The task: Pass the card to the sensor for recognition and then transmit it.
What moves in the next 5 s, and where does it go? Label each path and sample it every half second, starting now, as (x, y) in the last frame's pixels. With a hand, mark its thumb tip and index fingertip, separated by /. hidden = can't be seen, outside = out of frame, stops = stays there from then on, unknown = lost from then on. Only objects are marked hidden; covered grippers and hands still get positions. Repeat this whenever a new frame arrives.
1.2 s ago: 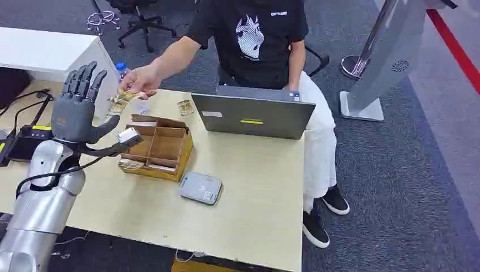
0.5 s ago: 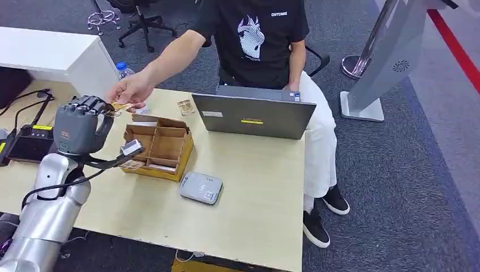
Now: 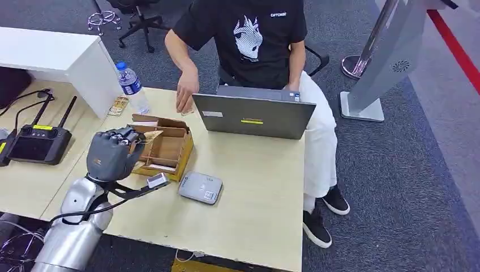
yellow printed card: (149, 136) (183, 165) (186, 175) (177, 155) (162, 119) (161, 105) (160, 91) (177, 97) (188, 105) stops
robot hand: (143, 142)/(141, 135) (178, 170)/(181, 162) (185, 177)/(189, 170) (173, 157)/(175, 149) (155, 128)/(155, 116) (149, 130)/(147, 108) (143, 132)/(140, 100) (139, 158)/(142, 122) (133, 177)/(139, 140) (126, 179)/(128, 141) (127, 172)/(129, 147)
human hand on the left: (189, 106)/(180, 112) (189, 107)/(181, 110) (189, 107)/(181, 110) (192, 103)/(184, 106) (192, 94)/(183, 97) (178, 89)/(169, 93) (164, 84)/(155, 89) (176, 95)/(171, 102) (187, 103)/(184, 111) stops

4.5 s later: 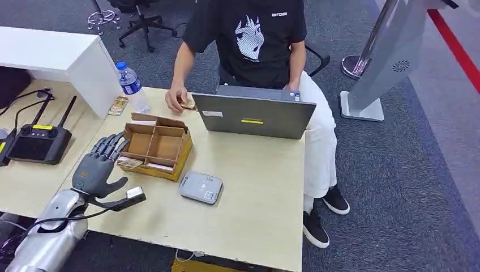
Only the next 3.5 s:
pale printed card: (131, 163) (131, 162) (131, 161) (133, 137) (134, 105) (148, 93) (179, 101) (185, 103)
robot hand: (126, 179)/(128, 141) (127, 172)/(129, 147) (128, 165)/(129, 153) (131, 139)/(131, 132) (132, 107)/(131, 100) (133, 113)/(128, 86) (66, 158)/(37, 167) outside
human hand on the left: (185, 101)/(181, 111) (186, 102)/(181, 112) (186, 103)/(181, 112) (177, 105)/(169, 112) (149, 101)/(140, 103) (140, 90)/(134, 92) (172, 98)/(169, 104) (179, 100)/(177, 107)

